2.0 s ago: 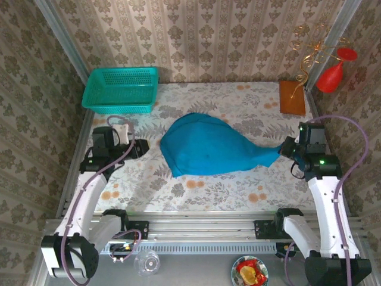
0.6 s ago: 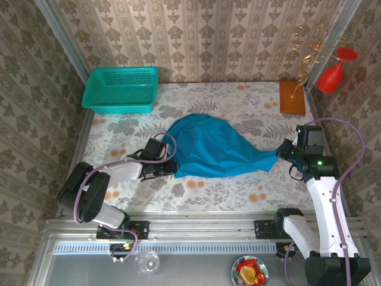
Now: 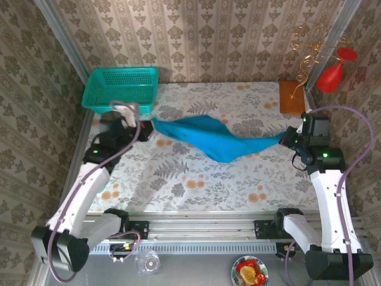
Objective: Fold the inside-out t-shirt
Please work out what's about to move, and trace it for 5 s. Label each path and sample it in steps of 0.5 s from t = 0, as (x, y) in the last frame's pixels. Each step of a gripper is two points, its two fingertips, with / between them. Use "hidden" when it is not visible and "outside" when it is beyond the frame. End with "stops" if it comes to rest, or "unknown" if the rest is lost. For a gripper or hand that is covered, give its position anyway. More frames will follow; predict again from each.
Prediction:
blue t-shirt: (213, 137) (221, 120) (219, 136) (217, 153) (216, 160) (216, 161) (216, 154) (216, 141) (209, 107) (198, 124) (196, 133)
robot's left gripper: (153, 123)/(153, 123) (133, 91)/(133, 91) (138, 74)/(138, 74) (168, 151)/(168, 151) (166, 148)/(173, 149) (182, 121)/(190, 124) (199, 124)/(206, 128) (195, 121)/(195, 121) (176, 84)/(176, 84) (168, 165)/(175, 166) (179, 142)/(188, 146)
robot's right gripper: (289, 134)/(289, 134) (336, 76)/(336, 76) (303, 96)/(303, 96) (287, 148)/(288, 148) (260, 143)/(269, 147) (230, 136)/(242, 139) (224, 131)/(233, 134) (232, 126)/(232, 126) (262, 89)/(262, 89) (255, 153)/(261, 155) (219, 147)/(229, 149)

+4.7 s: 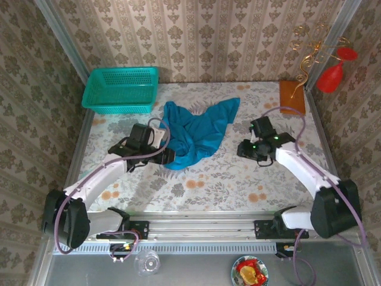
blue t-shirt: (196, 133) (196, 133) (195, 134) (206, 145) (215, 154) (215, 154) (216, 154) (216, 154) (216, 154) (216, 152) (213, 111)
robot's left gripper: (166, 154)/(174, 156) (186, 142)/(195, 147) (185, 143)/(186, 143) (154, 154)/(154, 154) (150, 166)/(158, 166) (158, 176)/(167, 177) (157, 173)/(161, 174) (156, 169)/(166, 170) (156, 172)/(162, 173) (157, 168)/(157, 168) (131, 95)/(131, 95)
robot's right gripper: (240, 153)/(248, 154) (211, 143)/(222, 145) (217, 142)/(218, 142) (259, 150)/(259, 150) (261, 161)/(261, 161) (262, 161)/(262, 161) (263, 161)/(263, 161) (263, 161)/(263, 161) (263, 161)/(263, 161) (262, 156)/(263, 156) (281, 100)/(281, 100)

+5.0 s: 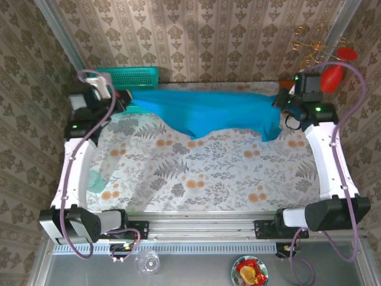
blue t-shirt: (213, 111) (213, 130) (212, 149) (212, 161) (212, 161) (213, 151) (206, 94) (203, 113) (200, 138) (199, 148) (199, 148)
robot's left gripper: (130, 94)/(130, 94) (132, 142)/(132, 142) (141, 159)/(141, 159) (140, 159)/(140, 159) (139, 159)/(139, 159) (138, 154)/(138, 154) (125, 64)/(125, 64) (128, 110)/(128, 110) (138, 172)/(138, 171) stops
robot's right gripper: (282, 99)/(282, 99) (278, 146)/(282, 149) (243, 148)/(250, 149) (222, 137)/(231, 139) (223, 139)/(230, 141) (228, 127)/(228, 127) (286, 35)/(286, 35) (283, 112)/(283, 112) (256, 165)/(264, 169) (250, 169)/(260, 173) (259, 172)/(262, 173)

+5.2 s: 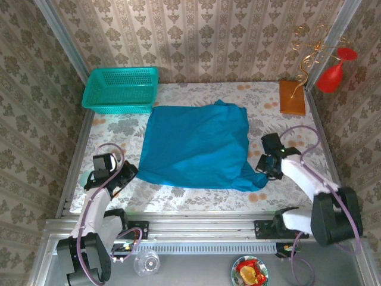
blue t-shirt: (199, 148) (202, 147) (207, 148) stops
robot's left gripper: (136, 170)/(136, 170) (140, 169)/(140, 169) (154, 159)/(156, 157) (156, 167)/(163, 164) (157, 171)/(164, 169) (160, 171)/(164, 170) (161, 173)/(164, 173) (161, 167)/(161, 167) (156, 162)/(156, 162) stops
robot's right gripper: (266, 171)/(266, 171) (282, 175)/(282, 175) (294, 168)/(294, 168) (295, 167)/(295, 167) (294, 167)/(294, 167) (294, 167)/(294, 167) (293, 167)/(293, 167) (284, 168)/(284, 168) (240, 174)/(248, 178) (251, 172)/(262, 175) (250, 180)/(257, 183)

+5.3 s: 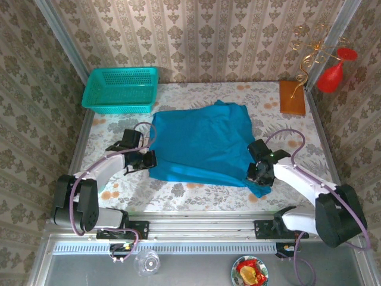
blue t-shirt: (206, 147) (205, 143) (203, 143) (203, 143) (203, 143) (203, 143) (203, 143) (203, 143) (200, 137) (195, 118) (212, 108)
robot's left gripper: (155, 163)/(155, 163) (143, 157)/(144, 157) (134, 152)/(134, 152) (135, 152)/(135, 152) (135, 152)/(135, 152) (135, 152)/(135, 152) (135, 152)/(136, 152) (136, 152)/(136, 152) (135, 149)/(135, 149) (120, 100)/(120, 100) (100, 68)/(100, 68)
robot's right gripper: (253, 180)/(255, 181) (264, 170)/(264, 170) (270, 173)/(278, 179) (256, 177)/(266, 183) (243, 181)/(253, 186) (246, 177)/(258, 182) (245, 181)/(256, 186) (247, 189)/(251, 191) (253, 168)/(254, 169) (311, 86)/(311, 86) (330, 68)/(331, 68)

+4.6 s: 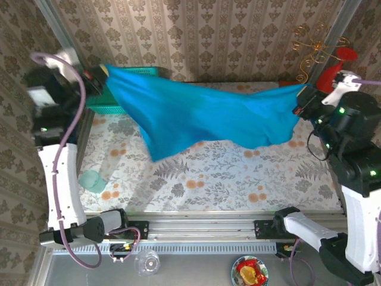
blue t-shirt: (193, 113) (217, 107) (206, 109) (222, 114) (231, 136) (227, 145) (228, 145) (227, 145) (221, 148) (212, 151) (214, 151)
robot's left gripper: (105, 69)/(105, 69) (107, 73)/(107, 73) (92, 58)/(92, 58) (93, 67)/(93, 67) (109, 63)/(110, 63) (157, 82)/(157, 82) (155, 89)/(162, 88) (178, 139)/(182, 139) (160, 152)/(164, 152) (154, 155)/(158, 154) (154, 155)/(158, 154)
robot's right gripper: (305, 87)/(305, 87) (348, 67)/(348, 67) (323, 70)/(323, 70) (370, 83)/(371, 83) outside (296, 61)/(296, 61) (265, 75)/(275, 79) (253, 111)/(263, 116) (255, 110)/(269, 116) (250, 119)/(261, 128) (265, 124)/(275, 133)

